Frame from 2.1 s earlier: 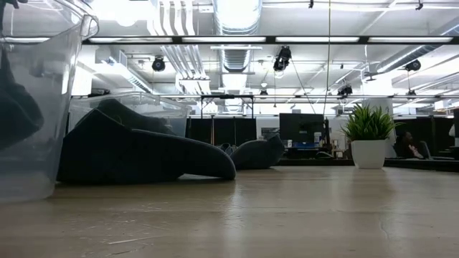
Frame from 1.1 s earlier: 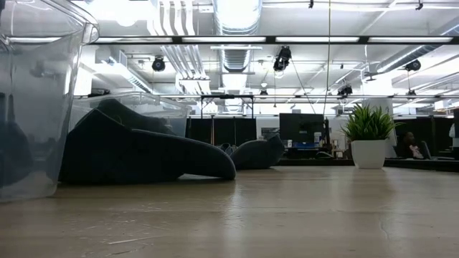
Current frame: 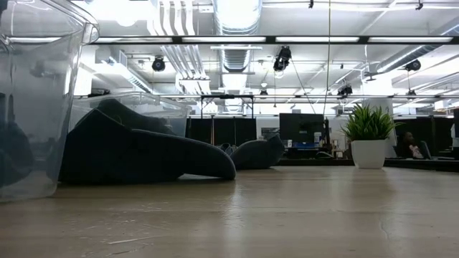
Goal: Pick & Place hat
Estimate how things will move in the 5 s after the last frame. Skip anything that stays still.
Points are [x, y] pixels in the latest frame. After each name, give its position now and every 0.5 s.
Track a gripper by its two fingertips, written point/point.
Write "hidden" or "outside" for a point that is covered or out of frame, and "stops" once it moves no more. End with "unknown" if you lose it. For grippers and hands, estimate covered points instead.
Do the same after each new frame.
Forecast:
dark navy cap: [135, 153] [135, 153] [135, 153] [135, 153] [135, 153] [135, 153] [135, 153] [135, 153] [134, 152] [133, 157] [153, 131]
right gripper: outside [224, 17]/[229, 21] [174, 73]/[179, 77] [172, 128]/[182, 135] [196, 139]/[205, 145] [199, 105]/[205, 108] [198, 123]/[202, 127] [207, 143]/[211, 149] [216, 157]/[220, 163] [213, 157]/[217, 161] [228, 127]/[231, 129]

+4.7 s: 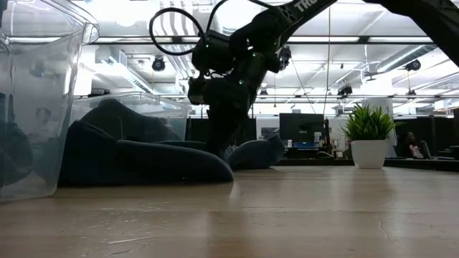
dark navy cap: [133, 159] [166, 112] [194, 58] hidden hidden hidden hidden hidden hidden hidden hidden
right gripper: [211, 156]/[214, 158] [239, 108]/[243, 110] [264, 54]/[268, 57] outside outside outside outside outside outside outside outside

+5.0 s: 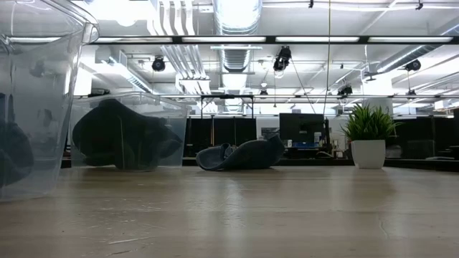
blue cap: [11, 149] [11, 149] [11, 149] [11, 149] [11, 149] [11, 149] [11, 149] [17, 156] [21, 158] [25, 159] [29, 159]
dark navy cap: hidden hidden hidden [104, 1] [67, 5] [40, 12] [34, 20] [30, 82] [30, 90] [33, 88] [36, 86]
clear plastic bin: [34, 99] [34, 99] [34, 99] [34, 99] [34, 99] [34, 99] [34, 99] [42, 100] [44, 101] [48, 101] [52, 101]

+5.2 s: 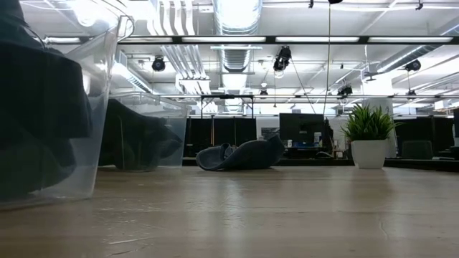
dark navy cap: [37, 85] [44, 77] [42, 83] [42, 86] [42, 88] stops

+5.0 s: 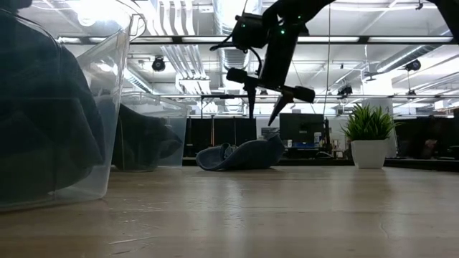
blue denim cap: [242, 155] [242, 155] [242, 155] [243, 139] [243, 123] [242, 97] [233, 29] hidden hidden hidden hidden
right gripper: [251, 122]/[268, 126] [242, 132]/[259, 138] [244, 144]/[263, 147] [250, 130]/[263, 132] [256, 116]/[263, 118] [260, 105]/[263, 106] outside outside outside outside outside

